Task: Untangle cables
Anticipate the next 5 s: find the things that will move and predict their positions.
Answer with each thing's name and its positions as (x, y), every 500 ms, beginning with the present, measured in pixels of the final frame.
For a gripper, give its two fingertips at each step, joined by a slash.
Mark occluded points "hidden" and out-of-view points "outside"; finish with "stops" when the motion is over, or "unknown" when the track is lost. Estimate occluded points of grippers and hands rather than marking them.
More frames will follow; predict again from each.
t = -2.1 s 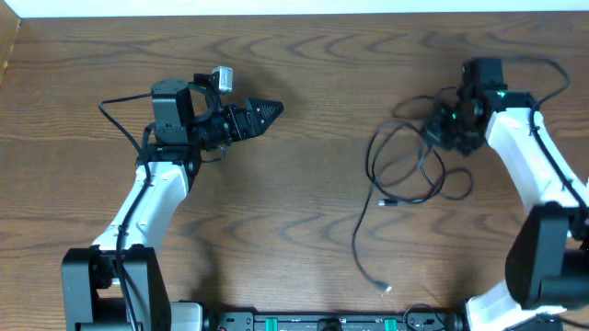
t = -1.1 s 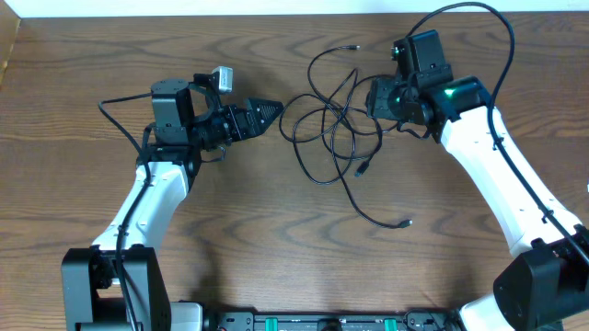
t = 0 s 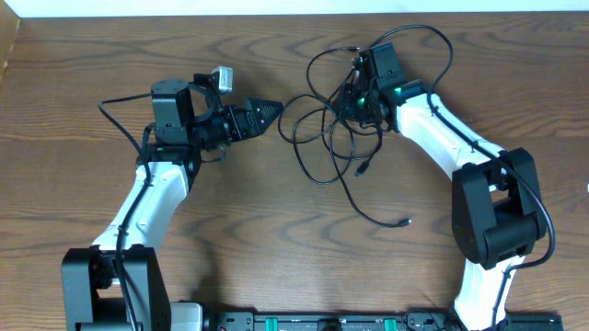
long black cable: (335, 143) (333, 143) (332, 143) (332, 143) (336, 140) (343, 143) (343, 147) (343, 151) (342, 155) stops
short black cable: (339, 115) (338, 115) (336, 115) (335, 116) (338, 116) (344, 113) (344, 117) (343, 122) (342, 126) stops
robot's right gripper: (334, 106)/(343, 108) (329, 109)/(339, 112) (331, 115)/(341, 117) (338, 116)/(338, 116) (340, 94)/(340, 94) (362, 31)/(362, 31) (393, 38)/(393, 38) (370, 69)/(370, 69) (308, 121)/(308, 121) (298, 145)/(311, 128) (314, 120)/(352, 93)

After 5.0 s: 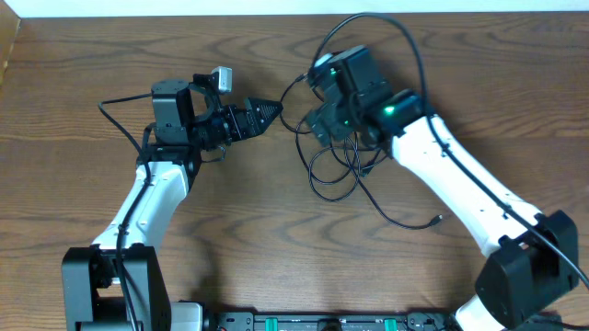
long black cable: (343, 157) (343, 157) (343, 157) (345, 156) (348, 154) (363, 158) (379, 161) (391, 165) (390, 169) stops
short black cable: (341, 127) (341, 127) (341, 127) (345, 124) (355, 118) (383, 113) (410, 109) (429, 105) (410, 100) (408, 98) (415, 100)
robot's left gripper: (257, 112)/(280, 104) (257, 112)/(280, 104) (257, 112)/(280, 104) (257, 112)/(280, 104) (257, 112)/(280, 104) (257, 112)/(280, 104) (257, 112)/(280, 104) (251, 110)/(276, 101) (289, 98)/(311, 111) (308, 137)/(340, 155) (326, 156)/(357, 186)
robot's right gripper: (314, 120)/(352, 93) (353, 113)/(392, 101) (353, 126)/(377, 120) (358, 134)/(359, 134) (378, 102)/(378, 102) (450, 7)/(450, 7) outside outside outside outside outside

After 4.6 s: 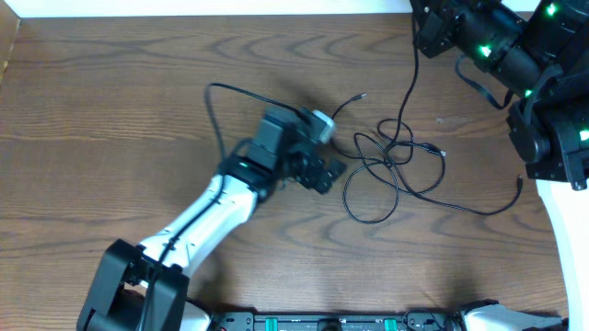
long black cable: (390, 170) (390, 171) (390, 171) (389, 171) (386, 170) (383, 168) (347, 155) (292, 138) (242, 124) (249, 120) (264, 117)
short black cable: (409, 97) (416, 101) (416, 101) (416, 101) (414, 101) (412, 101) (435, 115) (473, 145) (517, 182) (538, 194) (544, 186)
robot's left gripper: (313, 146)/(346, 168) (325, 157)/(356, 186) (323, 166)/(352, 193) (323, 173)/(345, 194) (330, 182)/(356, 208) (340, 189)/(341, 190) (262, 149)/(263, 149) (180, 150)/(182, 149) (130, 170)/(132, 169) (151, 161)/(152, 160) (195, 153)/(196, 152)

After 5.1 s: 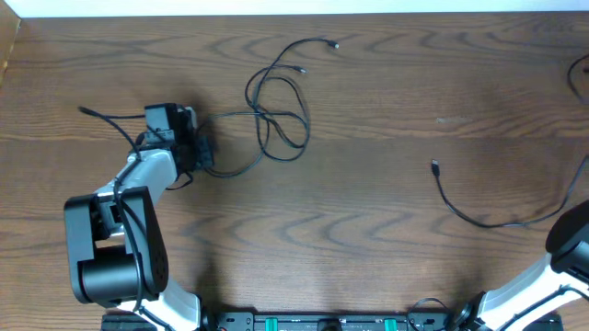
long black cable: (267, 116) (279, 116) (283, 116) stops
short black cable: (545, 184) (526, 161) (526, 154) (525, 153) (525, 152) (526, 171) (526, 182) (514, 179) (493, 174) (485, 171) (469, 171)
robot's left gripper: (201, 153)/(203, 153) (220, 153)/(221, 152) stops
robot's right gripper: outside (577, 33)/(577, 33) outside outside outside outside (572, 105)/(575, 139) (521, 96)/(535, 121) (465, 110)/(497, 120) (448, 123)/(486, 122) (420, 143)/(451, 129)

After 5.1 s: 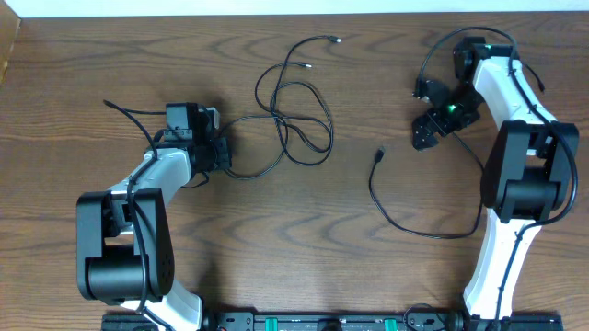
short black cable: (466, 171) (465, 169) (491, 167) (505, 164) (508, 164) (508, 164) (508, 164) (508, 164) (509, 163) (529, 144) (550, 130)
robot's right gripper: (416, 146)/(446, 130) (440, 127)/(477, 111) (529, 133)/(575, 144) (568, 125)/outside (547, 79)/outside (436, 116)/(476, 105) (389, 169)/(425, 158) (397, 186)/(422, 181) (409, 186)/(409, 186) (436, 110)/(436, 110) outside

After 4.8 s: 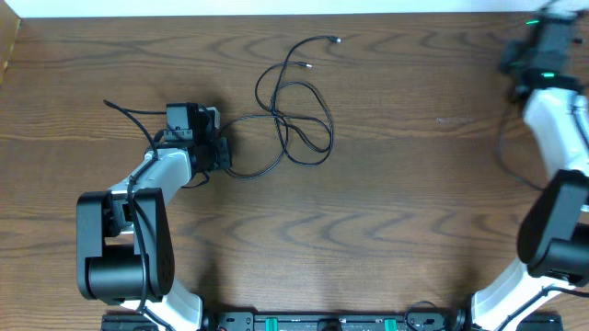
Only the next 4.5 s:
long black cable: (283, 116) (283, 116) (283, 116) (286, 113) (293, 109) (271, 136) (270, 130) (270, 124) (285, 118) (308, 122)
short black cable: (543, 131) (560, 130) (578, 129) stops
robot's left gripper: (223, 153)/(224, 152) (223, 152)/(224, 152) (223, 152)/(224, 152) (229, 150)/(230, 150) (265, 84)/(266, 85) (253, 88)/(255, 90) (232, 61)/(234, 62) (205, 44)/(207, 45) (177, 38)/(179, 39) (172, 36)/(174, 37)
robot's right gripper: (545, 49)/(545, 49) outside outside (571, 95)/outside (448, 48)/(486, 51) (308, 101)/(335, 80) (283, 145)/(311, 116) (324, 159)/(357, 136) (388, 145)/(430, 139) (454, 139)/(495, 154)

